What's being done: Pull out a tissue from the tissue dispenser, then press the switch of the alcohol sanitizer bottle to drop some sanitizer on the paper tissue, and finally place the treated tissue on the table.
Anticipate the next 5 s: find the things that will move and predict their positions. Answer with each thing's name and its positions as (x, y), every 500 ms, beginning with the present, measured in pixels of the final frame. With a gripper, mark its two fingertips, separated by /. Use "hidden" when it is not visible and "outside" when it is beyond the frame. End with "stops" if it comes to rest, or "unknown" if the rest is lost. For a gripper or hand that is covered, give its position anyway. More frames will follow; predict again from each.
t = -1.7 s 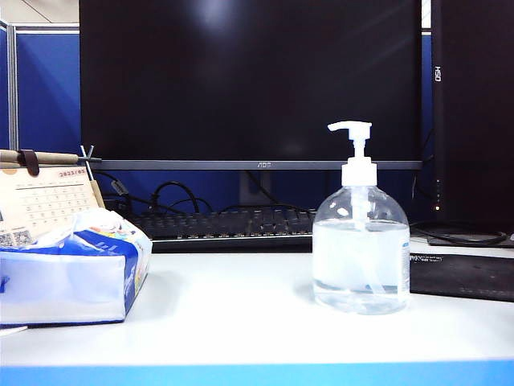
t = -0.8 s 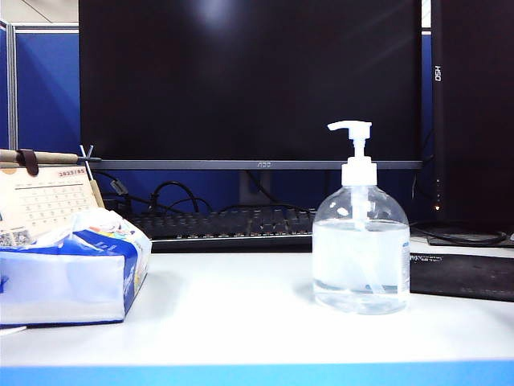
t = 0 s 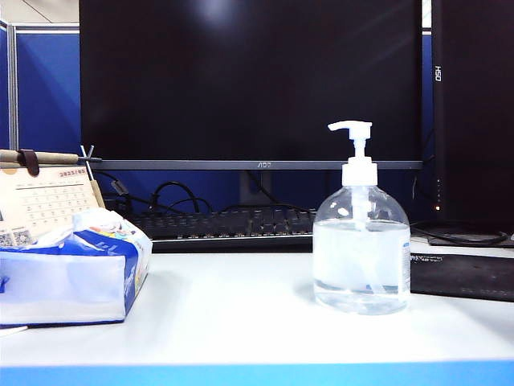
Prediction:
white paper tissue: (58, 236) (58, 236) (58, 236) (60, 236) (63, 236) (59, 243) (67, 244) (80, 240) (84, 241) (87, 243) (79, 240)
robot's left gripper: outside (60, 159)/(77, 131) (55, 197)/(78, 174) (52, 231)/(80, 206) (62, 247)/(89, 223) (47, 250)/(75, 229) (70, 271)/(96, 249) (75, 258)/(101, 237) (89, 245)/(113, 224) (91, 259)/(115, 238) (115, 236)/(120, 231)

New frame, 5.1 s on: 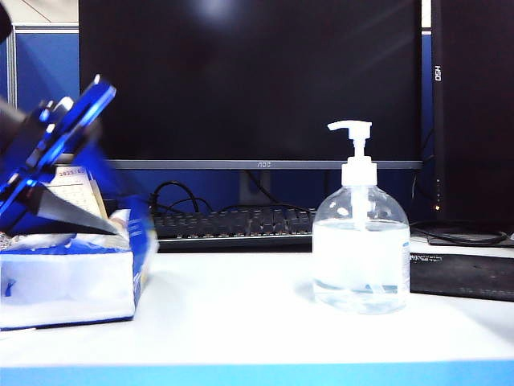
white paper tissue: (79, 240) (78, 238) (77, 236) (77, 236) (77, 236) (77, 237) (77, 242) (77, 250) (77, 252) (102, 245) (117, 236)
blue and white tissue pack: (72, 270) (75, 270) (76, 272) (76, 272) (76, 272) (76, 272) (76, 272) (76, 273) (76, 273) (93, 273) (100, 275)
robot's left gripper: (113, 234)/(140, 206) (113, 253)/(142, 223) (84, 241)/(119, 220) (76, 241)/(112, 222) (78, 237)/(114, 218) (68, 240)/(104, 225) (66, 261)/(103, 247) (81, 258)/(116, 243) (70, 290)/(107, 276) (89, 289)/(94, 287) (115, 270)/(119, 267)

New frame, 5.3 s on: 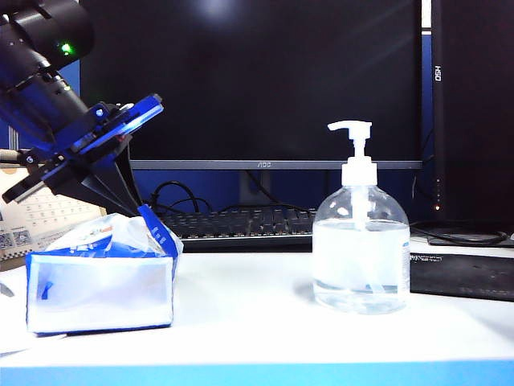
white paper tissue: (127, 230) (139, 213) (137, 136) (164, 56) (208, 28) (235, 107) (284, 173) (337, 206) (351, 220) (353, 219) (331, 223)
robot's left gripper: (140, 222)/(144, 220) (143, 182)/(147, 179) (151, 33)/(153, 29) outside outside (220, 42)/(224, 38) (296, 77)/(301, 72) (347, 77)/(351, 72) (357, 122)/(361, 118) (343, 111)/(347, 108) (345, 133)/(349, 130)
robot's right gripper: outside outside outside outside outside outside (455, 12)/(455, 12) (432, 9)/(432, 9) (406, 52)/(406, 52) (375, 60)/(375, 60) (367, 99)/(367, 99)

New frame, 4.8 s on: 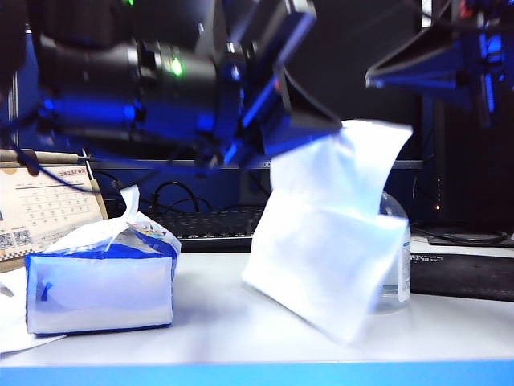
white paper tissue: (330, 224) (332, 222) (322, 221) (318, 220) (298, 222) (260, 234) (279, 221) (278, 222) (278, 215) (293, 199) (294, 194)
clear sanitizer pump bottle: (361, 233) (361, 233) (358, 233) (355, 233) (348, 232) (346, 232) (345, 232) stops
robot's left gripper: (342, 126)/(345, 123) (345, 120)/(349, 117) (345, 119)/(349, 115) (328, 130)/(331, 127) (318, 126)/(321, 123) (285, 162)/(288, 160) (300, 156)/(303, 154) (304, 158)/(307, 156) (295, 148)/(298, 146) (310, 134)/(312, 131) (311, 116)/(313, 113)
robot's right gripper: (369, 78)/(369, 78) (362, 100)/(362, 100) (353, 118)/(353, 118) (353, 117)/(353, 117) (350, 123)/(350, 123) (350, 124)/(350, 124) (354, 151)/(354, 151) (347, 114)/(347, 114) (345, 112)/(345, 112) (345, 117)/(345, 117) (342, 108)/(342, 108)

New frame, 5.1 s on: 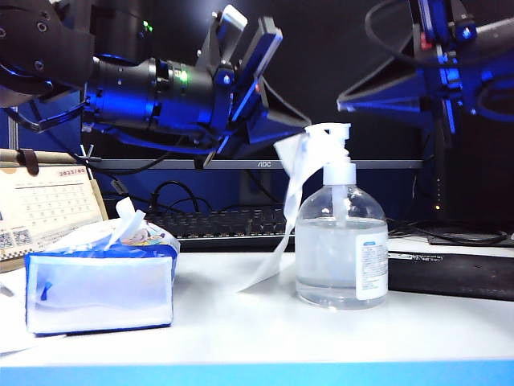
white paper tissue: (294, 193) (286, 196) (282, 197) (279, 197) (276, 199) (276, 199) (274, 200) (271, 203) (271, 204) (268, 205) (265, 217)
clear sanitizer pump bottle: (341, 231) (341, 231) (338, 230) (336, 229) (335, 229) (333, 229) stops
robot's left gripper: (310, 127)/(313, 123) (304, 127)/(307, 124) (301, 126)/(304, 122) (292, 128)/(294, 125) (292, 129)/(295, 126) (292, 129)/(295, 126) (288, 131)/(291, 128) (288, 135)/(291, 132) (287, 135)/(290, 132) (283, 136)/(286, 133) (288, 157)/(291, 155)
robot's right gripper: (340, 100)/(340, 100) (334, 112)/(334, 112) (333, 161)/(333, 161) (322, 104)/(322, 104) (326, 117)/(326, 117) (331, 163)/(331, 163) (324, 111)/(324, 111) (323, 103)/(323, 103) (322, 118)/(322, 118) (317, 123)/(317, 123) (320, 103)/(320, 103)

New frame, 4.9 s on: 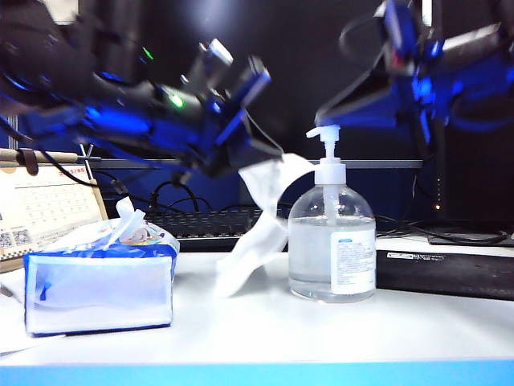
white paper tissue: (263, 220) (275, 206) (275, 205) (280, 194) (281, 195) (280, 198) (278, 201) (264, 198) (263, 171) (243, 144) (205, 81)
clear sanitizer pump bottle: (331, 228) (331, 228) (329, 228) (328, 228) (325, 227) (322, 225) stops
robot's left gripper: (284, 154)/(287, 152) (293, 160)/(296, 158) (298, 144)/(300, 142) (302, 133)/(305, 130) (302, 136)/(305, 133) (302, 136)/(305, 134) (303, 142)/(305, 140) (273, 138)/(275, 136) (271, 106)/(273, 104) (252, 80)/(254, 78) (209, 2)/outside
robot's right gripper: (319, 116)/(319, 116) (325, 93)/(325, 93) (326, 120)/(326, 120) (325, 122)/(325, 122) (322, 130)/(322, 130) (322, 133)/(322, 133) (332, 187)/(332, 187) (328, 100)/(328, 100) (397, 82)/(397, 82) (408, 60)/(408, 60) outside

